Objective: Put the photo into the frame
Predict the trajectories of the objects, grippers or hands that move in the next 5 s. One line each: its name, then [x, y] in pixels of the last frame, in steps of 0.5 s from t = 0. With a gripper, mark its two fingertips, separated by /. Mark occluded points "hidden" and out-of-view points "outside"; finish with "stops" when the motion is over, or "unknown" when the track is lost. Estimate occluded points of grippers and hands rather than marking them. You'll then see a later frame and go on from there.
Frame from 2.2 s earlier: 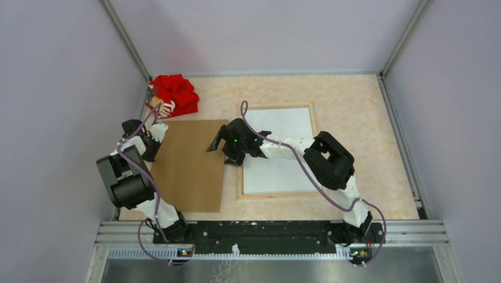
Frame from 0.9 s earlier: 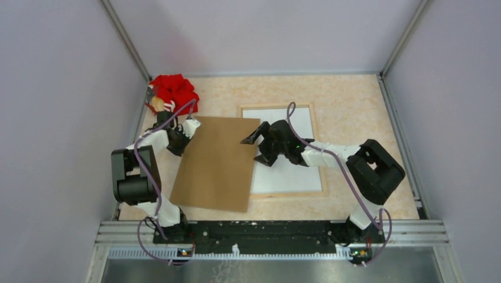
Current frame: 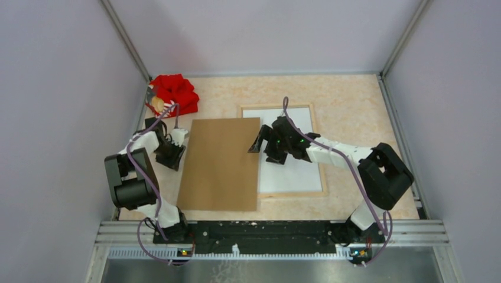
brown backing board: [222, 164] [222, 164] [222, 164] [222, 164] [222, 164] [222, 164] [222, 164] [223, 164] [223, 164] [222, 156] [220, 136]
robot's left gripper: [171, 167]/[178, 170] [174, 166]/[180, 169] [177, 166]/[182, 169] [179, 167]/[183, 169] [179, 167]/[183, 169] [177, 166]/[182, 169] [165, 157]/[171, 159] [176, 157]/[182, 159] [182, 156]/[187, 159] [182, 156]/[187, 159] [173, 108]/[193, 124]
robot's right gripper: [250, 151]/[266, 159] [246, 152]/[260, 160] [240, 148]/[250, 156] [238, 147]/[246, 154] [247, 151]/[259, 158] [252, 153]/[265, 158] [254, 155]/[266, 160] [251, 155]/[262, 160] [250, 155]/[258, 160] [248, 156]/[249, 157] [241, 127]/[241, 127]

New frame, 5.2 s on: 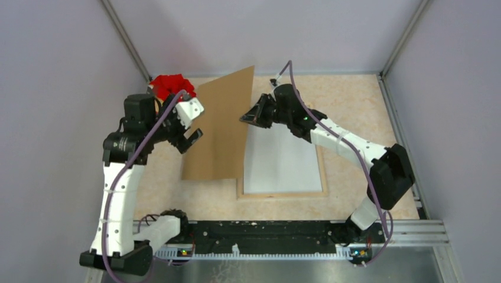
brown backing board: [219, 128] [232, 82] [224, 82] [216, 94] [212, 104] [212, 106] [213, 117] [212, 121] [211, 121] [226, 105] [258, 115]
robot's left gripper: [181, 115]/[197, 136] [184, 133]/[190, 158] [188, 117]/[193, 134] [193, 120]/[196, 132] [196, 129]/[196, 129] [196, 121]/[196, 121] [195, 132]/[195, 132] [196, 137]/[196, 137] [194, 129]/[195, 134] [164, 87]/[186, 110] [169, 90]/[190, 112]
robot's right gripper: [241, 118]/[242, 119] [260, 82]/[261, 82] [260, 83]/[260, 84] [249, 99]/[249, 99] [248, 107]/[248, 107] [272, 140]/[287, 131] [272, 150]/[281, 121] [252, 146]/[256, 123] [245, 126]/[245, 125] [251, 113]/[252, 113] [299, 66]/[299, 66]

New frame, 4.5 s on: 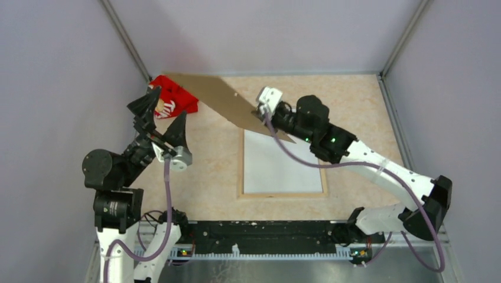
brown backing board: [228, 103] [260, 116] [279, 127] [280, 139] [282, 138] [282, 141] [282, 142] stops
robot's left gripper: [162, 87]/[185, 109] [170, 92]/[192, 114] [187, 122]/[202, 141] [190, 134]/[204, 152] [189, 132]/[204, 151] [189, 133]/[203, 151] [189, 132]/[203, 151] [189, 135]/[203, 153] [191, 139]/[203, 158] stops
robot's right gripper: [253, 110]/[253, 109] [300, 68]/[300, 68] [303, 98]/[303, 98] [307, 117]/[307, 117] [310, 117]/[310, 117] [309, 121]/[309, 121] [308, 123]/[308, 123] [308, 123]/[308, 123] [308, 123]/[308, 123] [309, 127]/[309, 127] [308, 130]/[308, 130]

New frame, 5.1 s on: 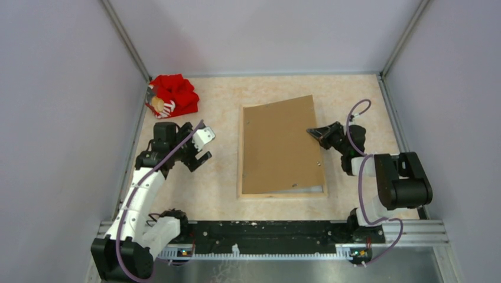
robot's left gripper: [191, 140]/[204, 159] [192, 140]/[204, 159] [193, 141]/[205, 160] [193, 142]/[205, 160] [198, 146]/[209, 164] [223, 152]/[231, 167] [235, 151]/[241, 161] [237, 156]/[240, 160] [238, 157]/[240, 160] [236, 156]/[238, 161] [235, 138]/[240, 143]
robot's right gripper: [308, 130]/[308, 131] [305, 135]/[309, 139] [302, 141]/[315, 145] [300, 136]/[321, 139] [301, 123]/[302, 123] [266, 171]/[267, 171] [247, 176]/[247, 176] [245, 178]/[245, 178] [243, 175]/[243, 175] [243, 174]/[243, 174] [260, 132]/[260, 132]

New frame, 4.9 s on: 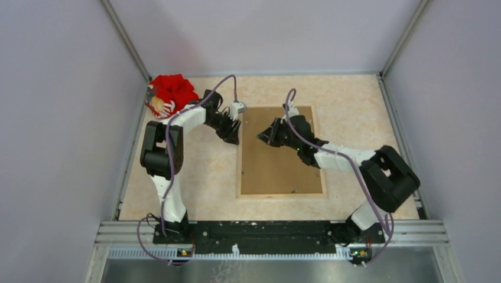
robot's left gripper: [234, 139]/[239, 143] [238, 135]/[241, 137] [238, 135]/[241, 137] [239, 136]/[241, 137] [239, 136]/[241, 137] [239, 136]/[241, 137] [237, 137]/[239, 139] [237, 137]/[239, 139] [237, 137]/[239, 139] [234, 139]/[236, 141] [229, 151]/[231, 154]
robot's right gripper: [258, 135]/[258, 135] [254, 129]/[254, 129] [248, 125]/[248, 125] [246, 124]/[246, 124] [245, 123]/[245, 123] [250, 123]/[250, 123] [258, 111]/[259, 112] [245, 122]/[245, 122] [244, 122]/[244, 122] [247, 117]/[249, 118] [307, 102]/[317, 109]

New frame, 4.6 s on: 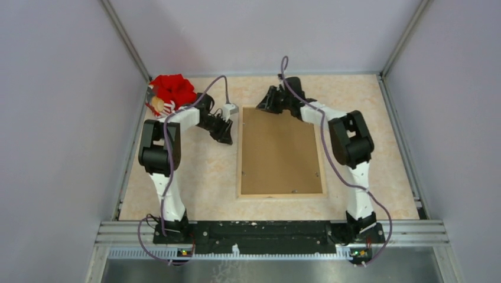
robot's left gripper: [230, 141]/[232, 143] [232, 155]/[234, 158] [240, 161]/[241, 164] [254, 179]/[254, 183] [234, 129]/[238, 136] [225, 117]/[231, 121] [228, 125]/[231, 127] [225, 141]/[226, 141] [223, 160]/[224, 162] [223, 156]/[225, 157] [224, 156]/[226, 157]
robot's right gripper: [257, 107]/[261, 109] [315, 106]/[325, 114] [302, 105]/[312, 114] [270, 97]/[283, 104] [284, 84]/[301, 93] [325, 144]/[342, 159] [320, 164]/[335, 180] [319, 140]/[334, 154] [322, 104]/[338, 116] [268, 136]/[269, 137] [242, 144]/[243, 145]

